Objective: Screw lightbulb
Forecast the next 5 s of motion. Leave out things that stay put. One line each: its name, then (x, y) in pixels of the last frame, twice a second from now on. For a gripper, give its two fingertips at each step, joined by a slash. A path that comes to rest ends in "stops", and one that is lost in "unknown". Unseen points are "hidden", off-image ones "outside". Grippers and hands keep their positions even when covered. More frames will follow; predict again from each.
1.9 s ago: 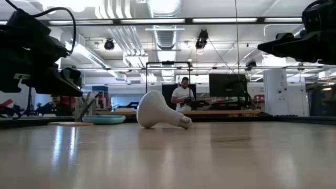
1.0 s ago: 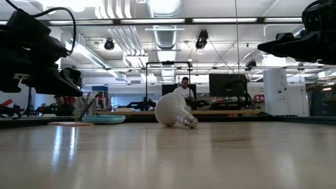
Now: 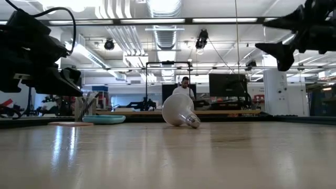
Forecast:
white light bulb: (179, 111) (171, 111) (164, 111) (160, 111) (161, 111) (167, 111) (174, 110) (178, 110) (175, 110) (169, 111) (162, 111)
left gripper: (83, 94)/(81, 74) (93, 77)/(85, 67) (90, 29)/(85, 29) outside outside outside outside outside outside outside outside
right gripper: (255, 45)/(263, 24) (254, 17)/(270, 7) outside outside outside outside outside outside outside outside outside

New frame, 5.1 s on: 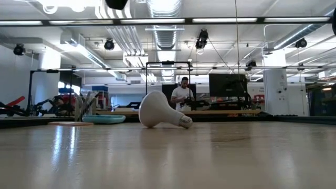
white light bulb: (161, 111) (160, 111) (163, 111) (169, 110) (175, 110) (178, 110) (174, 110) (167, 111) (163, 111) (160, 111) hidden
red desk lamp: hidden hidden hidden (326, 113) (297, 99) (278, 89) (278, 89) (276, 88) (269, 86) (225, 82) (118, 84)
right gripper: outside outside outside (328, 58)/(335, 53) (293, 47)/(306, 43) (276, 24)/(294, 21) (281, 8)/(302, 6) (286, 3)/(304, 3) (284, 0)/(302, 0) outside outside

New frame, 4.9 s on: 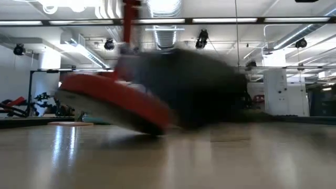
white light bulb: hidden hidden (173, 110) (176, 110) (174, 110) (169, 111) (166, 111) (162, 111) (162, 111) (164, 111) (168, 110)
red desk lamp: (118, 84) hidden hidden hidden (39, 63) (16, 48) (68, 61) (140, 82) (150, 98) (145, 106) (144, 106)
left gripper: outside outside outside outside outside outside outside (197, 107)/(191, 104) (184, 110)/(179, 108) (174, 113)/(170, 112) (175, 61)/(166, 69)
right gripper: outside outside (287, 4)/(299, 0) (288, 7)/(299, 0) (289, 18)/(289, 0) outside outside outside outside (245, 49)/(270, 36) (243, 34)/(252, 19)

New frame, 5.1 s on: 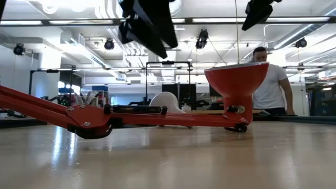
left gripper: (175, 48)/(165, 58) (181, 70)/(162, 87) (179, 83)/(156, 95) (177, 96)/(150, 104) (176, 109)/(144, 113) (180, 111)/(151, 113) (181, 111)/(152, 113) (180, 109)/(153, 113) (181, 108)/(155, 112) (179, 110)/(157, 113) (175, 113)/(157, 114)
right gripper: (243, 30)/(248, 14) (247, 36)/(245, 18) (224, 58)/(217, 36) (201, 79)/(188, 55) (178, 101)/(160, 74) (180, 107)/(162, 84) (183, 102)/(164, 80) (179, 105)/(164, 85) (180, 97)/(165, 78) (186, 108)/(170, 86) (183, 107)/(169, 85)

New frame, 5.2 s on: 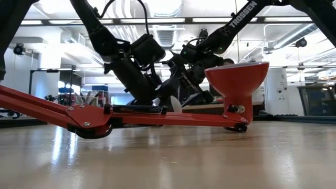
white light bulb: (166, 109) (176, 79) (187, 49) (197, 18) (229, 15) (239, 20) (236, 31) (236, 40) (240, 44) (244, 48) (246, 52)
left gripper: (174, 114)/(158, 114) (183, 85)/(167, 83) (192, 56)/(177, 51) (201, 27)/(186, 20) (236, 27)/(215, 21) (248, 34)/(227, 30) (247, 46)/(226, 43) (248, 55)/(227, 53) (252, 58)/(230, 58) (257, 62)/(233, 62) (256, 63)/(234, 64)
right gripper: (182, 107)/(168, 84) (197, 75)/(190, 56) (212, 43)/(212, 28) (228, 11)/(234, 0) outside outside outside (228, 6)/(239, 10) (229, 13)/(238, 15) (230, 21)/(237, 20) (228, 26)/(234, 25)

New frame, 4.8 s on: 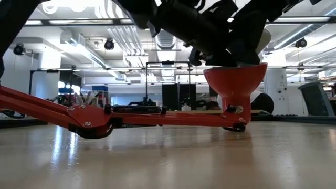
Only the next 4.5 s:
white light bulb: (247, 51) (245, 55) (239, 59) (236, 61) (232, 62) stops
left gripper: (259, 64)/(235, 65) (251, 63)/(232, 64) (240, 66)/(223, 68) (226, 63)/(211, 65) (214, 56)/(200, 59) (217, 50)/(202, 56) (217, 51)/(201, 58) (214, 56)/(208, 59) (216, 58)/(212, 61) (213, 64)/(209, 67)
right gripper: (231, 25)/(236, 24) (224, 28)/(230, 26) (215, 30)/(220, 27) (212, 30)/(216, 23) (207, 27)/(211, 16) (211, 18)/(214, 6) (242, 34)/(243, 28) (252, 49)/(249, 40) (252, 51)/(245, 40) (254, 51)/(248, 39)

